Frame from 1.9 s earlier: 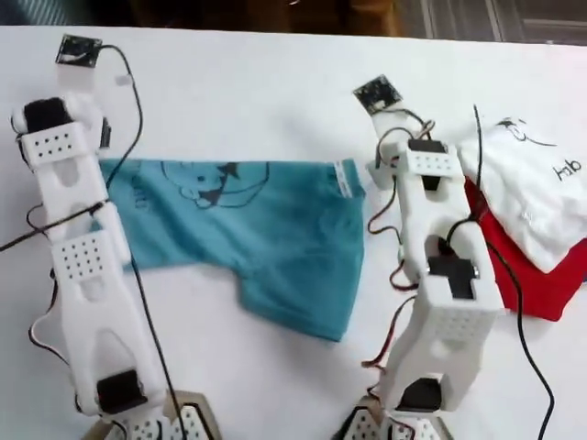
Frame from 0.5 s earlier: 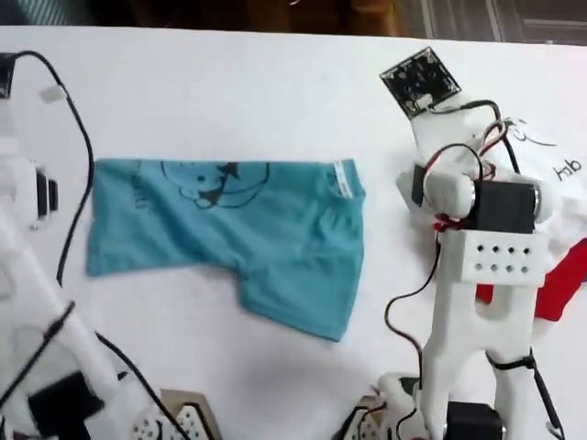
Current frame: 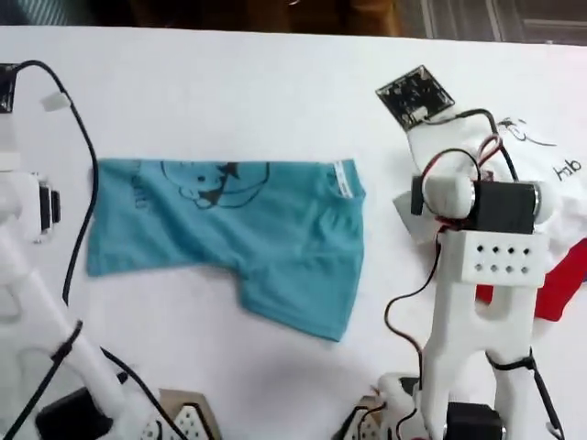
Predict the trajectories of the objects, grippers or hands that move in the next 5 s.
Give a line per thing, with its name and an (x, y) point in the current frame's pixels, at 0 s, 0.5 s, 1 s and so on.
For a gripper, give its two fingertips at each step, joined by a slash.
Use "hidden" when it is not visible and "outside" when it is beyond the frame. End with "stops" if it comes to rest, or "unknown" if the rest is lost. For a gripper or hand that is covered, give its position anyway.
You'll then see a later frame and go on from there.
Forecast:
teal printed T-shirt: (240, 233) (240, 233) (240, 233) (240, 233) (241, 233) (244, 232) (249, 231) (251, 229) stops
left gripper: (29, 236)/(50, 225) (18, 225)/(39, 216) (56, 248)/(75, 254) (85, 257)/(103, 270) (98, 253)/(110, 261) (108, 235)/(116, 238) (127, 198)/(136, 200) (130, 166)/(142, 166) (133, 168)/(160, 170) (104, 205)/(121, 219) (124, 197)/(138, 210)
right gripper: (414, 241)/(432, 231) (417, 258)/(435, 245) (415, 273)/(430, 253) (414, 280)/(428, 256) (414, 280)/(428, 256) (414, 280)/(428, 256) (414, 280)/(428, 256) (414, 280)/(428, 256) (414, 280)/(428, 256) (398, 282)/(404, 254) (397, 281)/(402, 253)

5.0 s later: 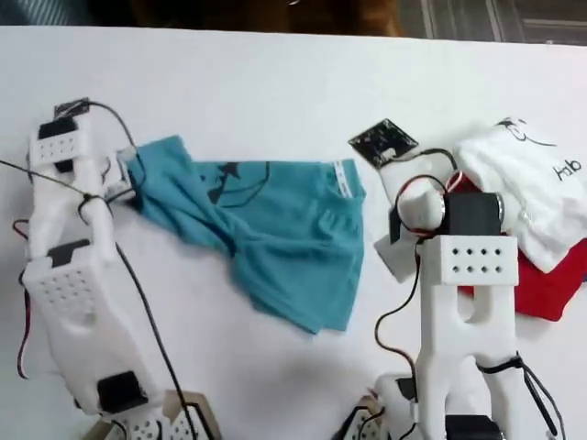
teal printed T-shirt: (251, 225) (257, 226) (258, 226) (258, 226) (254, 226) (250, 225) (242, 223) (235, 220) stops
left gripper: (124, 197)/(138, 210) (141, 189)/(154, 201) (146, 196)/(153, 202) (144, 201)/(151, 206) (124, 200)/(131, 204) (115, 202)/(125, 206) (99, 206)/(114, 209) (83, 210)/(103, 212) (72, 234)/(92, 242) (97, 222)/(116, 235) (111, 224)/(126, 236)
right gripper: (397, 281)/(402, 253) (397, 275)/(401, 248) (390, 259)/(394, 237) (343, 230)/(339, 211) (338, 203)/(336, 183) (336, 193)/(333, 175) (334, 186)/(332, 171) (331, 179)/(331, 167) stops

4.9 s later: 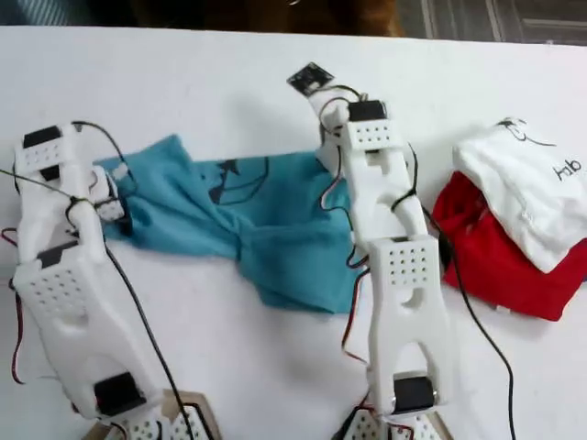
teal printed T-shirt: (237, 218) (237, 218) (235, 218) (231, 217) (227, 220) stops
left gripper: (111, 221)/(127, 235) (111, 234)/(120, 240) (99, 236)/(108, 241) (85, 235)/(94, 238) (80, 224)/(105, 214) (67, 247)/(89, 243) (95, 240)/(117, 258) (67, 259)/(80, 267) (27, 214)/(50, 210) (71, 194)/(92, 193) (115, 174)/(133, 176)

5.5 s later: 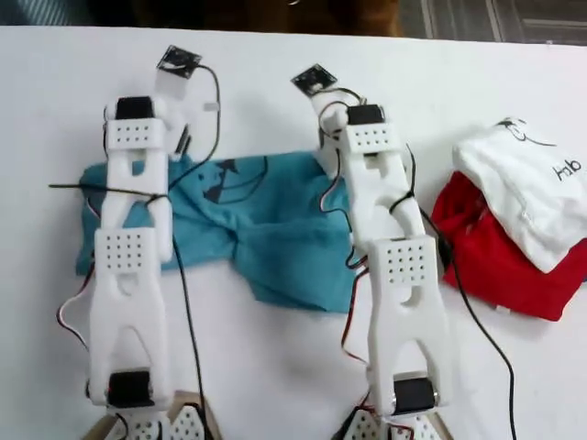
left gripper: (159, 153)/(174, 159) (165, 152)/(176, 155) (148, 161)/(158, 164) (125, 173)/(136, 176) (96, 193)/(108, 197) (53, 234)/(68, 240) (44, 247)/(60, 255) (98, 234)/(116, 243) (117, 244)/(134, 252) (72, 244)/(87, 252) (16, 235)/(32, 244)
right gripper: (330, 177)/(331, 167) (330, 177)/(331, 167) (330, 177)/(331, 167) (330, 177)/(331, 167) (330, 177)/(331, 167) (330, 177)/(331, 167) (330, 177)/(331, 167) (330, 177)/(331, 167) (330, 177)/(331, 167) (303, 178)/(306, 168) (261, 187)/(264, 177)

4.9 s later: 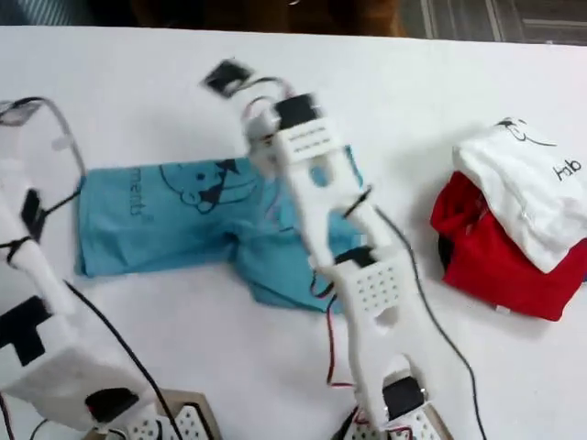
left gripper: (16, 235)/(32, 244) outside outside outside (38, 217)/(54, 222) (88, 210)/(100, 215) (86, 211)/(98, 216) stops
right gripper: (268, 179)/(271, 170) (232, 218)/(235, 209) (196, 258)/(198, 247) (210, 232)/(213, 222) (254, 204)/(257, 195) (316, 183)/(318, 173) (272, 196)/(275, 187) (229, 209)/(232, 200) (196, 229)/(200, 220) (181, 258)/(184, 249) (176, 245)/(179, 236)

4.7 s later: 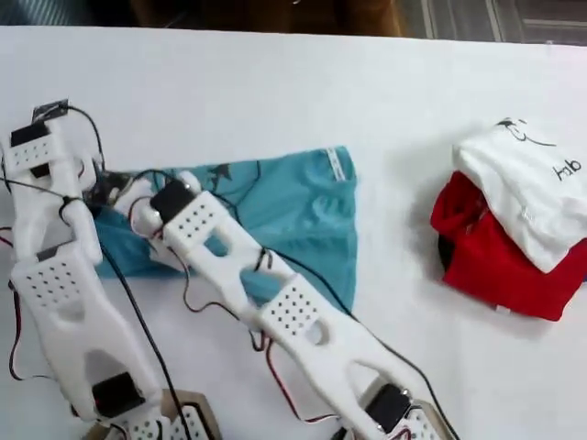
left gripper: (84, 214)/(94, 218) (83, 214)/(94, 218) (83, 214)/(94, 218) (79, 212)/(96, 216) (76, 208)/(99, 207) (92, 219)/(117, 222) (131, 245)/(154, 254) (133, 245)/(156, 252) stops
right gripper: (174, 269)/(177, 260) (177, 229)/(181, 220) (227, 182)/(230, 173) (259, 154)/(263, 144) (309, 184)/(309, 164) (340, 263)/(330, 232) (329, 335)/(315, 310) (328, 336)/(314, 318) (325, 323)/(318, 311) (327, 307)/(321, 296) (325, 280)/(320, 269)

